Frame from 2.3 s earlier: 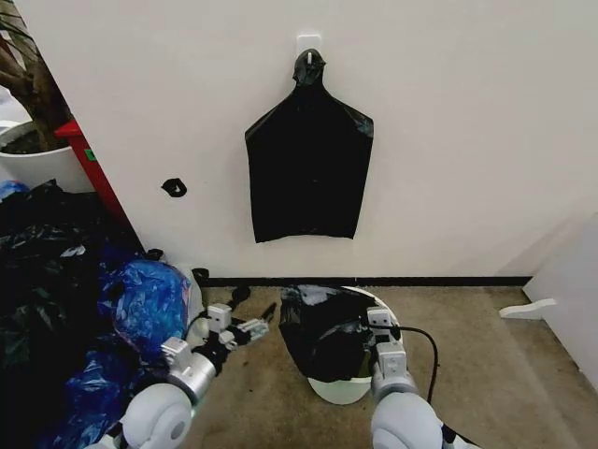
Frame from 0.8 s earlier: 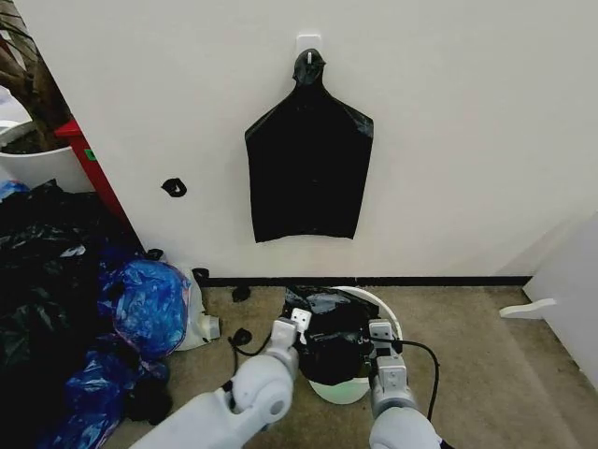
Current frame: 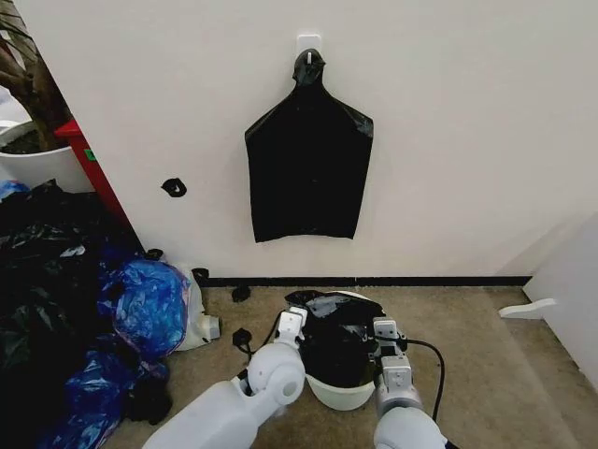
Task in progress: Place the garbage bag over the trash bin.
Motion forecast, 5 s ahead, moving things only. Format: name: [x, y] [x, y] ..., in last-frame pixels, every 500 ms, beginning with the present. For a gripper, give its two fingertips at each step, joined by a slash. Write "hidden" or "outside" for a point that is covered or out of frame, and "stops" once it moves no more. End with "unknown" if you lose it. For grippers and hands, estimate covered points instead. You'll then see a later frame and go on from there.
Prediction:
black garbage bag: [336, 337] [322, 326] [306, 300] [302, 295] [298, 290] [298, 293] [302, 301] [305, 298] [309, 294] [308, 293] [305, 289]
white trash bin: [343, 348] [315, 338] [292, 306] [294, 298] [296, 290] [298, 286] [302, 285] [304, 294] [303, 300] [301, 298] [301, 294]
robot's left gripper: [293, 327]/[303, 329] [273, 310]/[274, 310] [256, 275]/[257, 275] [251, 258]/[252, 258] [266, 254]/[267, 254] [267, 256]/[268, 256] [268, 262]/[268, 263] [268, 260]/[268, 260] [270, 256]/[271, 256] [264, 257]/[265, 258] [263, 258]/[264, 258]
robot's right gripper: [376, 309]/[375, 309] [379, 298]/[379, 298] [374, 304]/[364, 307] [356, 288]/[334, 309] [331, 284]/[312, 308] [314, 287]/[307, 295] [331, 256]/[331, 256] [352, 254]/[352, 254] [360, 264]/[356, 267] [381, 260]/[366, 279] [381, 243]/[344, 249]

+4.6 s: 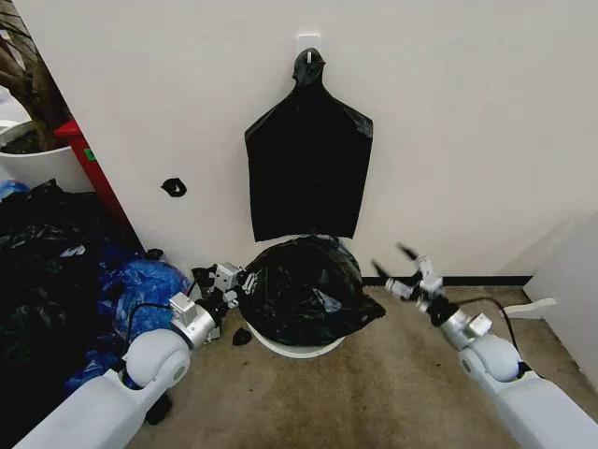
black garbage bag: [307, 293] [305, 288] [313, 293] [315, 293] [310, 283] [311, 280] [311, 276] [312, 283] [308, 295] stops
white trash bin: [301, 297] [301, 293] [309, 295] [311, 294] [309, 287] [309, 283] [309, 279] [310, 284] [308, 290] stops
robot's left gripper: [264, 259]/[264, 260] [264, 257]/[265, 257] [279, 258]/[280, 259] [280, 256]/[280, 257] [267, 248]/[267, 249] [262, 253]/[263, 253] [260, 257]/[261, 257] [259, 254]/[260, 254] [266, 255]/[267, 255] stops
robot's right gripper: [400, 242]/[377, 258] [361, 257]/[322, 266] [350, 305]/[316, 319] [344, 312]/[329, 318] [304, 320]/[304, 320] [312, 358]/[312, 359] [354, 317]/[354, 317] [376, 317]/[369, 336] [405, 239]/[386, 262] [357, 266]/[340, 287] [353, 266]/[347, 272]

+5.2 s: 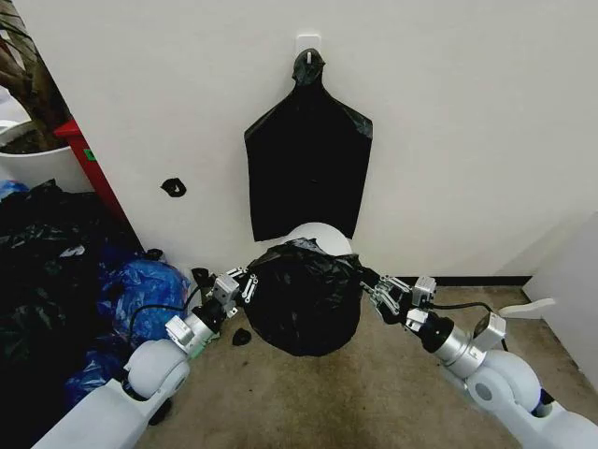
black garbage bag: [306, 297] [320, 306] [326, 305] [331, 303] [336, 302] [350, 306] [352, 308] [351, 310] [355, 314] stops
white trash bin: [306, 287] [318, 297] [323, 298] [328, 299] [334, 300] [347, 302] [349, 303] [348, 304] [352, 307] stops
robot's left gripper: [266, 257]/[266, 257] [279, 261]/[279, 261] [262, 249]/[263, 249] [266, 260]/[266, 261] [293, 270]/[294, 270] [307, 275]/[308, 275] [315, 281]/[316, 282] [307, 277]/[308, 277] [311, 279]/[312, 280] [310, 281]/[310, 281] [307, 278]/[307, 279]
robot's right gripper: [354, 268]/[353, 269] [380, 254]/[380, 254] [415, 246]/[403, 253] [363, 270]/[339, 275] [336, 302]/[334, 302] [353, 297]/[353, 297] [365, 281]/[365, 281] [341, 292]/[341, 292] [348, 303]/[348, 303] [356, 290]/[355, 290] [329, 297]/[329, 297]

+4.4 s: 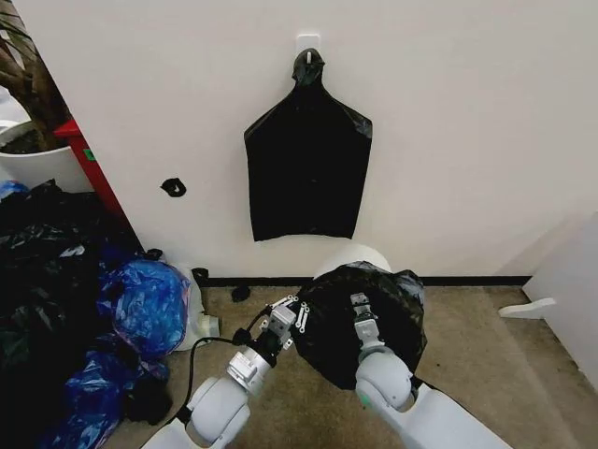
black garbage bag: [361, 323] [358, 319] [355, 315] [355, 317] [358, 323] [357, 326] [356, 323] [355, 320] [353, 317] [353, 308] [347, 305]
white trash bin: [356, 312] [354, 310] [351, 307] [351, 308] [354, 312] [354, 314] [353, 313] [353, 311] [351, 308] [349, 304] [344, 305]
robot's left gripper: [312, 282]/[312, 283] [307, 279]/[307, 279] [306, 277]/[307, 278] [308, 279]/[308, 279] [310, 283]/[311, 284] [310, 283]/[311, 284] [311, 283]/[312, 283] [305, 275]/[306, 276] [307, 277]/[308, 277] [304, 275]/[304, 276] [296, 273]/[296, 273]
robot's right gripper: [358, 290]/[358, 290] [329, 294]/[329, 294] [361, 293]/[361, 293] [340, 287]/[340, 287] [366, 283]/[366, 283] [338, 285]/[337, 285] [327, 302]/[327, 302] [350, 299]/[350, 299] [326, 295]/[326, 295] [336, 278]/[336, 278] [316, 274]/[300, 286]

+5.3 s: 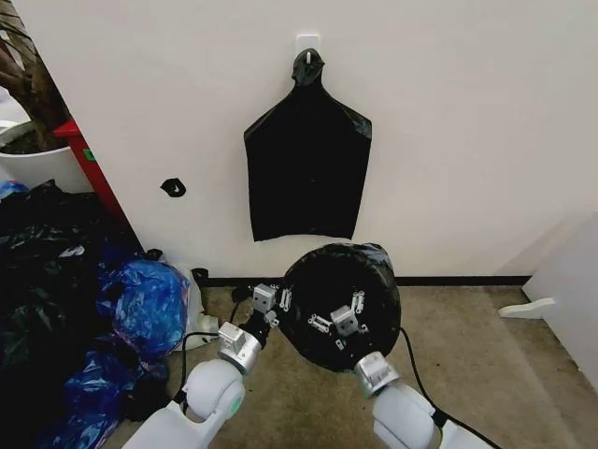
black garbage bag: [341, 306] [344, 312] [349, 312] [344, 312] [344, 313] [339, 308] [330, 299] [319, 293] [307, 289] [295, 284] [291, 285]
white trash bin: [339, 306] [341, 310] [344, 309] [341, 309] [341, 311] [337, 307] [328, 299] [317, 293] [305, 289] [293, 284] [288, 284]
robot's left gripper: [293, 273]/[293, 273] [296, 277]/[296, 278] [296, 278]/[296, 278] [294, 277]/[295, 278] [295, 279]/[296, 279] [289, 275]/[290, 275] [280, 271]/[281, 271] [273, 288]/[273, 288] [237, 275]/[238, 275] [239, 281]/[239, 281] [240, 286]/[241, 286]
robot's right gripper: [336, 278]/[307, 295] [358, 279]/[333, 285] [369, 274]/[344, 282] [340, 286]/[306, 296] [349, 293]/[318, 303] [348, 271]/[316, 286] [331, 276]/[298, 299] [338, 251]/[294, 283] [378, 285]/[335, 303] [367, 304]/[334, 323] [368, 302]/[334, 322]

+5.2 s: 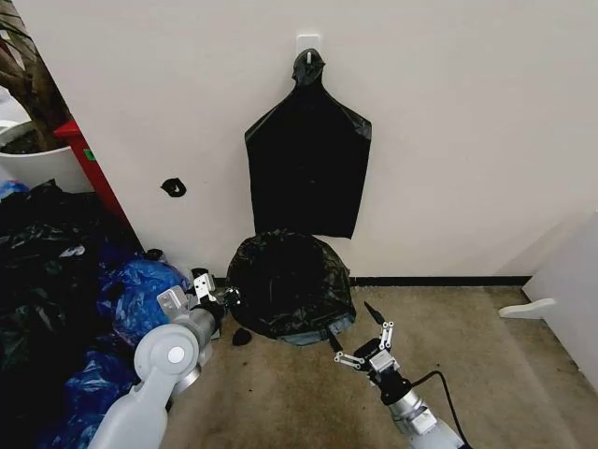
black garbage bag: [291, 286] [291, 287] [291, 285] [295, 282] [305, 290] [312, 309] [316, 320] [317, 325] [317, 334] [316, 346] [313, 352]
white trash bin: [288, 285] [288, 286] [291, 285] [294, 282] [303, 288] [310, 306] [314, 317] [315, 320] [315, 327] [313, 339] [311, 347]
robot's left gripper: [240, 286]/[240, 285] [240, 286]/[240, 286] [248, 287]/[248, 287] [248, 279]/[248, 279] [250, 280]/[250, 280] [271, 276]/[271, 276] [276, 285]/[276, 286] [283, 287]/[283, 287] [272, 277]/[273, 277] [269, 316]/[269, 316] [262, 327]/[273, 325]
robot's right gripper: [361, 304]/[327, 327] [361, 303]/[328, 326] [370, 295]/[341, 316] [373, 313]/[347, 337] [402, 292]/[386, 326] [424, 245]/[397, 263] [396, 258]/[374, 285] [402, 261]/[375, 283] [434, 239]/[398, 253] [427, 232]/[386, 245] [413, 239]/[374, 255]

